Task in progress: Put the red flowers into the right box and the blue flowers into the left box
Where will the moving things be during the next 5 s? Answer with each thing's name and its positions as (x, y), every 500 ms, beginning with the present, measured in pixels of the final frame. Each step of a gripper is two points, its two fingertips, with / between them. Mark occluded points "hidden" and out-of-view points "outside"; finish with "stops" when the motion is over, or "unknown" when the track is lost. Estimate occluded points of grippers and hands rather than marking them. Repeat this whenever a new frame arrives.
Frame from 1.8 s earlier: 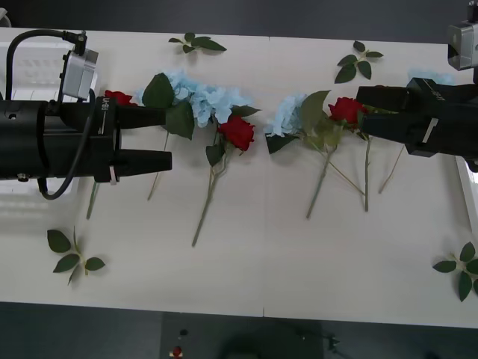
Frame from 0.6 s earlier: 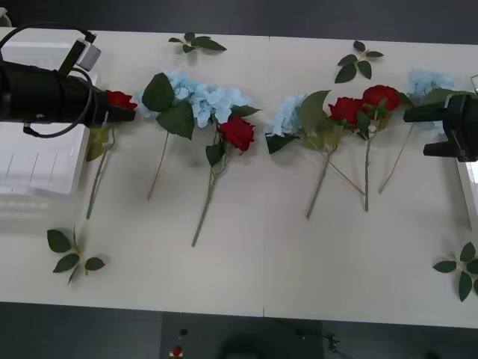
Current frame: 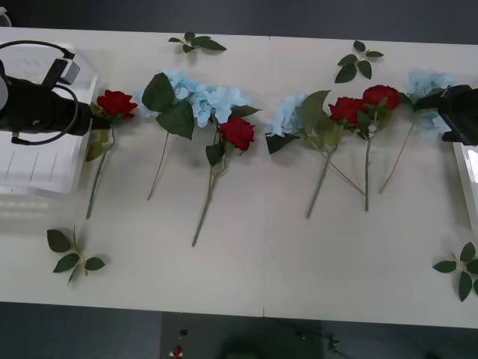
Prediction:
blue hydrangea: (423, 116) (423, 116) (423, 116) (423, 116) (424, 116) (425, 116) (423, 103) (419, 79) (398, 60) (355, 61) (308, 62)
red rose: (108, 141) (110, 143) (111, 145) (114, 148) stops
robot's left gripper: (107, 123)/(75, 115) (126, 135)/(95, 122) (137, 151)/(107, 143) (139, 155)/(109, 148) (125, 154)/(117, 152) (118, 151)/(118, 151) (132, 147)/(115, 142) (130, 151)/(113, 144) (135, 151)/(121, 146) (134, 145)/(103, 130) (160, 118)/(138, 112)
robot's right gripper: (419, 106)/(443, 135) (418, 122)/(448, 143) (398, 118)/(427, 138) (398, 121)/(421, 136) (410, 129)/(410, 129) (411, 129)/(411, 129) (411, 114)/(411, 114) (422, 91)/(422, 91) (387, 78)/(387, 78) (342, 95)/(342, 95) (291, 108)/(291, 108)

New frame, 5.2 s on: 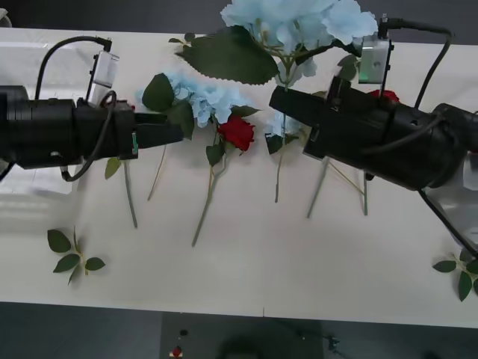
blue hydrangea: (285, 60) (264, 56) (264, 55) (264, 55) (264, 55) (244, 51) (164, 40) (97, 33) hidden hidden hidden
robot's left gripper: (180, 132)/(170, 121) (206, 185)/(206, 158) (241, 195)/(240, 166) (292, 186)/(284, 161) (303, 165)/(302, 164) (288, 157)/(288, 156) (251, 147)/(251, 147) (123, 101)/(123, 101) (9, 83)/(8, 83) outside outside
robot's right gripper: (271, 92)/(271, 92) (254, 89)/(254, 89) (254, 87)/(254, 87) (254, 87)/(254, 87) (254, 88)/(254, 88) (250, 92)/(255, 86) (242, 103)/(262, 75) (267, 87)/(285, 75) (352, 91)/(368, 102) (360, 115)/(390, 133) (369, 116)/(403, 133)

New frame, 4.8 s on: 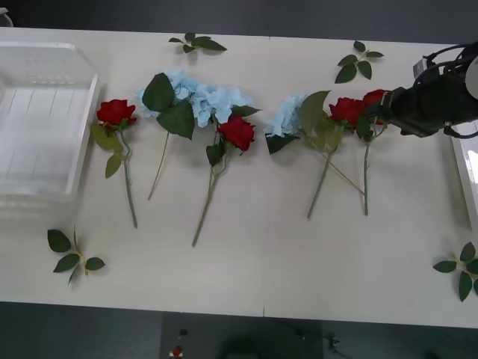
red rose: (117, 148) (117, 148) (117, 148) (117, 148) (117, 148) (117, 148) (117, 148) (117, 148) (126, 144) (111, 111) (112, 73)
red rose: (376, 134) (376, 134) (376, 134) (378, 136) (380, 136) (385, 124) (443, 97) hidden hidden hidden (475, 129)
blue hydrangea: (167, 118) (167, 118) (167, 118) (167, 118) (167, 118) (167, 118) (167, 118) (167, 118) (170, 118) (168, 107) (166, 99)
robot's left gripper: outside outside (7, 120)/outside (95, 134)/(57, 129) (115, 152)/(75, 144) (124, 161)/(83, 153) (139, 166)/(101, 162) (141, 163)/(104, 160) (132, 161)/(120, 160) (127, 123)/(126, 123) (102, 102)/(102, 102)
robot's right gripper: (367, 114)/(400, 130) (359, 127)/(392, 142) (353, 134)/(385, 148) (360, 137)/(382, 146) (372, 141)/(373, 141) (373, 128)/(374, 128) (430, 100)/(430, 100) outside outside outside outside

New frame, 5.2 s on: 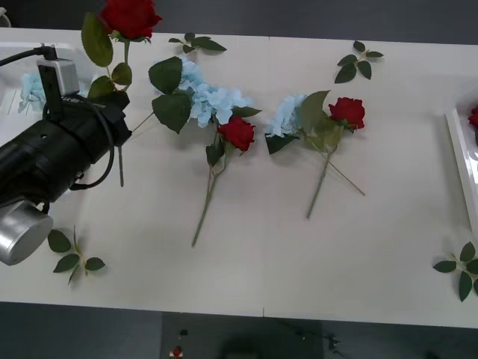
red rose: (121, 61) (177, 59) (215, 57) (220, 54) (232, 54) (261, 56) (291, 59) (291, 59) (287, 61) (294, 59) (358, 42)
robot's left gripper: (125, 95)/(125, 95) (207, 99)/(207, 99) (203, 90)/(202, 90) (207, 91)/(207, 91) (240, 96)/(240, 96) (277, 84)/(277, 84) (303, 74)/(303, 74) (303, 74)/(303, 74) (300, 76)/(300, 76) (271, 92)/(272, 92) (182, 105)/(177, 92)
robot's right gripper: outside (474, 95)/outside (422, 108)/(428, 103) (358, 144)/(363, 134) (314, 145)/(322, 135) (295, 157)/(305, 137) (278, 170)/(290, 151) (263, 172)/(275, 156) (270, 162)/(270, 162) (270, 159)/(271, 158) (336, 135)/(336, 135)

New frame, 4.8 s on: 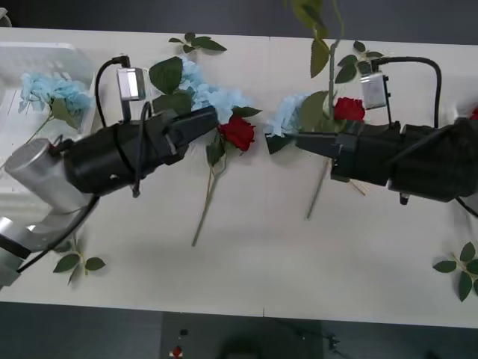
red rose: (324, 41) (420, 45) hidden hidden hidden hidden hidden hidden hidden hidden hidden
robot's left gripper: (212, 117)/(213, 110) (148, 104)/(134, 100) (153, 101)/(127, 93) (163, 114)/(137, 104) (150, 122)/(124, 111) (156, 135)/(132, 125) (159, 143)/(136, 133) (153, 128)/(128, 119) (151, 127)/(127, 119) (146, 136)/(128, 130) (147, 136)/(147, 136)
robot's right gripper: (299, 137)/(300, 137) (411, 133)/(412, 133) outside outside outside outside outside outside (446, 125)/(466, 131) (384, 128)/(407, 114) (349, 143)/(371, 121)

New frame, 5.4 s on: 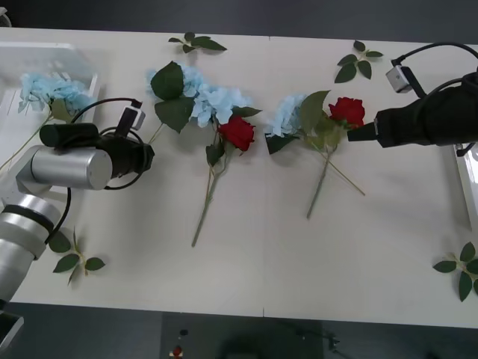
blue hydrangea: (170, 105) (155, 134) (151, 143) (151, 144) (151, 144) (147, 135) (138, 112) (89, 76) (20, 62) (14, 91) (14, 91)
red rose: (335, 141) (335, 141) (335, 141) (335, 141) (335, 141) (341, 139) (357, 131) (405, 108) (465, 79) hidden hidden
robot's left gripper: (144, 149)/(144, 149) (130, 183)/(129, 183) (129, 183)/(109, 176) (144, 152)/(111, 140) (159, 150)/(126, 137) (146, 161)/(123, 153) (136, 156)/(135, 156) (86, 91)/(86, 91) outside outside (119, 125)/(85, 104)
robot's right gripper: (350, 135)/(376, 132) (333, 133)/(363, 142) (324, 119)/(356, 131) (325, 125)/(359, 136) (324, 129)/(348, 136) (336, 132)/(337, 132) (340, 130)/(341, 130) (404, 104)/(405, 104) outside outside outside

